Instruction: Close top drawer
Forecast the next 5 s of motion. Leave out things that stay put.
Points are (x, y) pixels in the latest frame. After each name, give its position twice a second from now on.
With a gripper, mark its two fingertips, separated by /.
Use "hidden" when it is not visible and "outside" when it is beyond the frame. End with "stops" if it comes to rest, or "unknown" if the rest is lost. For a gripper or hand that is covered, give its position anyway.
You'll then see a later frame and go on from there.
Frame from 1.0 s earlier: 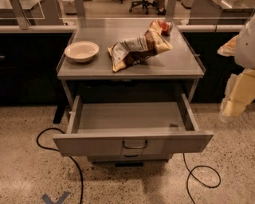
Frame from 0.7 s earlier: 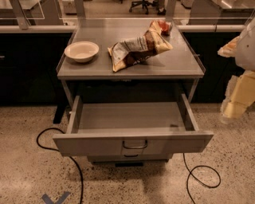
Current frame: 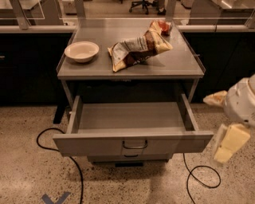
grey top drawer: (132, 125) (132, 125) (132, 125) (132, 125) (132, 124) (132, 122) (132, 119) (131, 115) (131, 110) (130, 107) (130, 103)
robot gripper: (204, 100)/(216, 164) (188, 124)/(199, 181) (182, 131)/(186, 184) (183, 134)/(185, 183) (184, 135)/(184, 182) (182, 136)/(181, 178) (179, 131)/(175, 170) (175, 124)/(167, 161) (169, 119)/(160, 154) (163, 113)/(154, 146) (157, 108)/(147, 139)

